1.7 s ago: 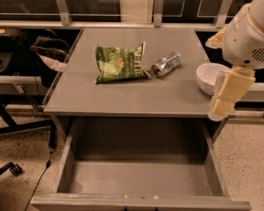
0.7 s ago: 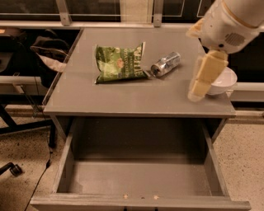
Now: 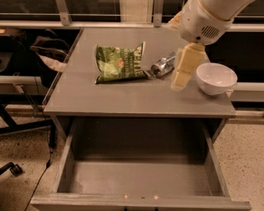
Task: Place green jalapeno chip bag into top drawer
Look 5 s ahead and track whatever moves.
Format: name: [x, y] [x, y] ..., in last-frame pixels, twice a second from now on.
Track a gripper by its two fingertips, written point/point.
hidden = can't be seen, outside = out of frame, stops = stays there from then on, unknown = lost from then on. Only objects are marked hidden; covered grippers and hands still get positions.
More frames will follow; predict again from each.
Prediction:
robot gripper with yellow fingers: [176, 88]/[168, 26] [162, 86]/[157, 25] [158, 82]/[160, 23] [161, 77]/[170, 21] [158, 64]/[171, 11] [146, 54]/[154, 5] [132, 57]/[133, 12] [121, 64]/[117, 23] [118, 69]/[114, 32] [117, 72]/[114, 42] [114, 66]/[114, 48]

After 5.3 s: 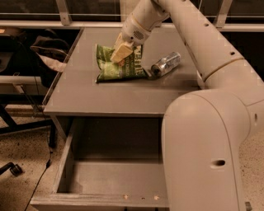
green jalapeno chip bag: [121, 63] [121, 60] [121, 54] [124, 38] [129, 25] [140, 43] [152, 61] [156, 75] [153, 80] [159, 97] [162, 118]
robot gripper with yellow fingers: [113, 61]/[114, 51] [112, 57]/[114, 50] [111, 50]/[113, 44] [115, 34]/[117, 26] [117, 20]/[120, 12] [126, 38]/[130, 30] [134, 55]/[139, 47] [140, 70]/[143, 63] [138, 75]/[143, 67] [147, 92]/[151, 85] [155, 113]/[159, 105]

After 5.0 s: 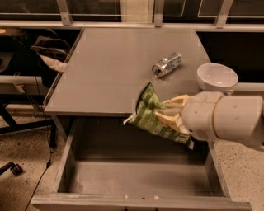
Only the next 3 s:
green jalapeno chip bag: [162, 118] [166, 133] [168, 145] [168, 147] [167, 155] [166, 163] [166, 164]
robot gripper with yellow fingers: [155, 113]/[159, 105] [160, 128]/[164, 121] [160, 140]/[164, 134] [160, 142]/[164, 135] [161, 151]/[165, 145] [160, 158]/[165, 153] [160, 159]/[165, 153]

